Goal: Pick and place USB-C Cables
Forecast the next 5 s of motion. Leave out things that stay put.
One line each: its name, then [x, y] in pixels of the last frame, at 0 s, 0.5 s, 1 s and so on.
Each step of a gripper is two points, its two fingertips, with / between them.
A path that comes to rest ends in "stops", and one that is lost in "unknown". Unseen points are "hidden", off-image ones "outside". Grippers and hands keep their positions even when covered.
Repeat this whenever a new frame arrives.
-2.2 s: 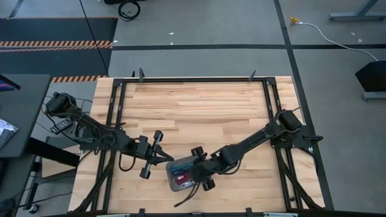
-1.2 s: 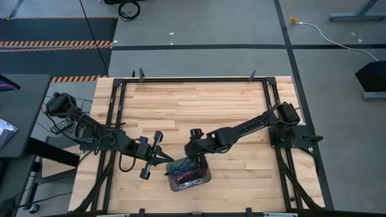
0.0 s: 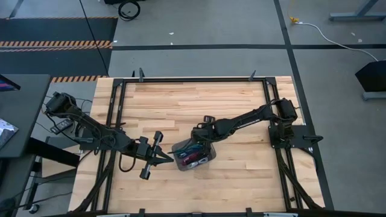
gray plastic tray holding cables: [194, 153] [197, 146] [198, 142] [199, 147] [200, 151] [200, 151] [200, 151] [199, 149] [197, 144] [195, 139] [197, 135]
robot's right gripper: [200, 138]/[202, 131] [205, 131]/[207, 127] [208, 127]/[210, 125] [208, 134]/[210, 130] [201, 135]/[200, 130] [202, 140]/[200, 135] [201, 138]/[200, 134] [200, 134]/[199, 129] [199, 129]/[199, 129] [202, 126]/[202, 125] [206, 122]/[206, 122]

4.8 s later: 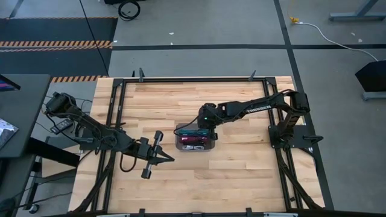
gray plastic tray holding cables: [195, 137] [198, 131] stops
robot's left gripper: [174, 160]/[174, 160] [174, 160]/[174, 160] [174, 160]/[174, 160] [174, 160]/[174, 160] [174, 160]/[174, 160] [174, 160]/[174, 161] [175, 159]/[175, 160] [177, 154]/[177, 155] [179, 150]/[179, 150] [182, 136]/[182, 136] [165, 133]/[165, 134]
robot's right gripper: [203, 124]/[203, 124] [207, 120]/[207, 120] [208, 119]/[208, 119] [207, 118]/[207, 118] [207, 119]/[207, 118] [208, 123]/[208, 120] [207, 124]/[206, 118] [209, 128]/[209, 121] [224, 134]/[224, 133] [229, 134]/[229, 134] [236, 140]/[236, 140]

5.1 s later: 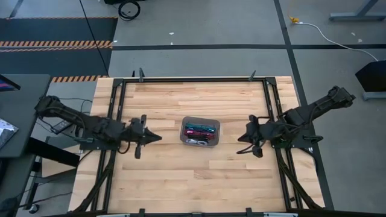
robot's left gripper: [163, 137]/[163, 137] [157, 140]/[157, 141] [157, 139]/[157, 139] [154, 134]/[154, 134] [150, 133]/[150, 134] [150, 131]/[150, 131] [145, 140]/[144, 141] [147, 137]/[147, 137] [150, 130]/[150, 130] [149, 130]/[149, 130] [150, 127]/[150, 127]

